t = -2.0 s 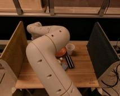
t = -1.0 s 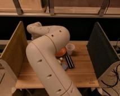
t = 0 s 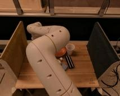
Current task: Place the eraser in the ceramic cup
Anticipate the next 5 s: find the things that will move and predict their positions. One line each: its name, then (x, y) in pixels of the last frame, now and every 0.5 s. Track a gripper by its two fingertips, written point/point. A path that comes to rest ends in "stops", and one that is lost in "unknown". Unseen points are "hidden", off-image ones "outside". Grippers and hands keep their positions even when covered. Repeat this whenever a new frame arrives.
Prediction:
robot's right gripper: (34, 51)/(42, 45) (38, 47)/(45, 39) (44, 45)/(53, 38) (54, 47)/(65, 44) (56, 48)/(68, 47) (62, 50)/(75, 50) (67, 51)/(80, 53) (67, 52)/(80, 54) (63, 58)/(75, 58) (65, 58)/(76, 59) (64, 58)/(76, 59)

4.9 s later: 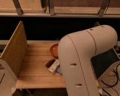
small white bottle: (55, 66) (55, 66) (55, 66) (55, 66) (55, 66) (53, 65) stops
blue sponge: (61, 69) (61, 69) (61, 69) (61, 69) (61, 69) (58, 69) (59, 71) stops
robot's right gripper: (64, 58)/(76, 59) (65, 59)/(76, 60) (66, 61)/(77, 61) (66, 61)/(73, 61) (67, 62)/(68, 62) (65, 59)/(66, 59) (65, 50)/(65, 49) (66, 45)/(66, 45) (68, 47)/(69, 47) (69, 43)/(70, 43) (69, 41)/(70, 40)

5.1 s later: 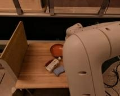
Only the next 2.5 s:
black eraser with white stripes: hidden hidden (70, 42) (70, 45) (70, 47) (70, 48)
robot's right gripper: (69, 40)/(69, 40) (68, 39)/(69, 39) (67, 40)/(70, 39) (64, 40)/(73, 39) stops

